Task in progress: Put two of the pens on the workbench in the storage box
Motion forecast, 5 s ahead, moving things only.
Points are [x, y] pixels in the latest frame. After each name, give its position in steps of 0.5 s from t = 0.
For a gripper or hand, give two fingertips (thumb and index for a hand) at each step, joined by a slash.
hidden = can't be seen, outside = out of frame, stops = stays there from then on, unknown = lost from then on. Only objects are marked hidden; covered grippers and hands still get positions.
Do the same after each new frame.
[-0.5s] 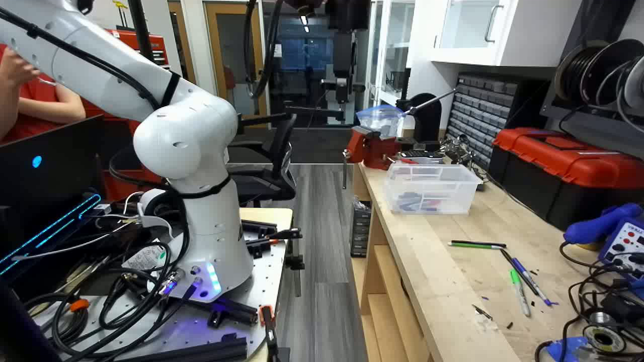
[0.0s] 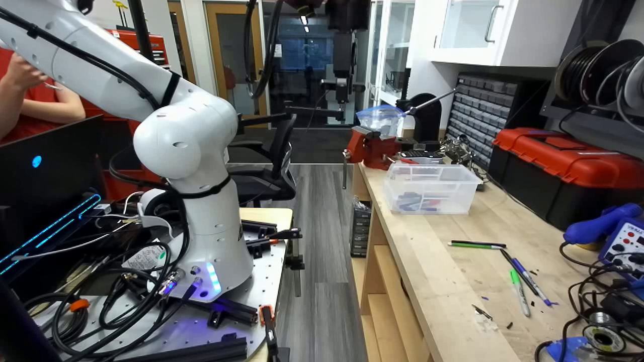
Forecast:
hand on the right: [27, 59]/[46, 77] [48, 74]/[67, 85] [69, 88]/[87, 92] [88, 101]/[105, 98] [73, 88]/[90, 86] [59, 75]/[76, 75] [53, 74]/[71, 74] [59, 92]/[81, 88] [65, 110]/[90, 103] [61, 120]/[89, 111] [56, 128]/[85, 120]
hand on the left: outside outside outside [14, 93]/[12, 100] outside outside outside outside [8, 96]/[10, 107] [8, 97]/[9, 108] [8, 101]/[6, 114]
gripper: [344, 100]/[348, 94] [351, 109]/[353, 103] [379, 135]/[377, 125] [406, 167]/[401, 154] [409, 172]/[403, 158] [411, 174]/[405, 160] [424, 183]/[417, 170] [445, 194]/[435, 181] [459, 216]/[450, 200] [468, 227]/[460, 210] [476, 237]/[466, 219]

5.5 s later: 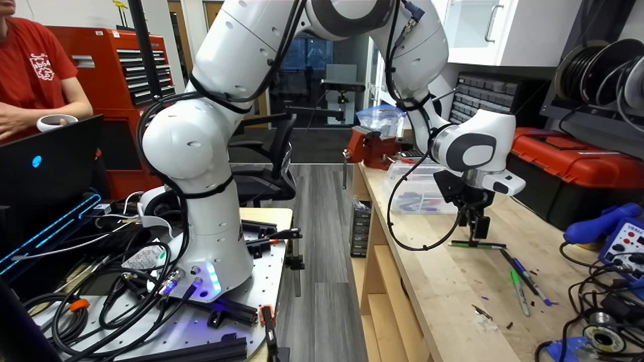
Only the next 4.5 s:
black pen: [478, 243] [478, 243] [481, 233] [484, 221] [487, 210] [483, 167] [451, 150] [428, 157] [427, 189] [425, 200]
green pen: [475, 246] [475, 246] [478, 235] [480, 224] [483, 212] [483, 171] [450, 153] [426, 159] [423, 196] [422, 205]
hand on the right: [53, 133]/[80, 126] [48, 126]/[73, 119] [41, 104]/[64, 98] [34, 81]/[55, 76] [27, 58]/[45, 53] [51, 51]/[73, 44] [83, 69]/[105, 61] [101, 89]/[124, 82] [97, 79]/[123, 70] [78, 59]/[110, 52]
hand on the left: [8, 106]/[8, 119] [8, 107]/[6, 119] outside outside outside outside [7, 75]/[0, 82] [14, 82]/[0, 89] [13, 81]/[0, 87] [6, 75]/[0, 81]
gripper: [473, 245]/[463, 227] [471, 250]/[462, 232] [472, 246]/[468, 237] [471, 244]/[470, 240] [479, 216]/[477, 211] [479, 170]/[477, 167] [448, 154]/[446, 151] [428, 160]/[426, 156] [422, 173]/[418, 167] [435, 163]/[426, 149]

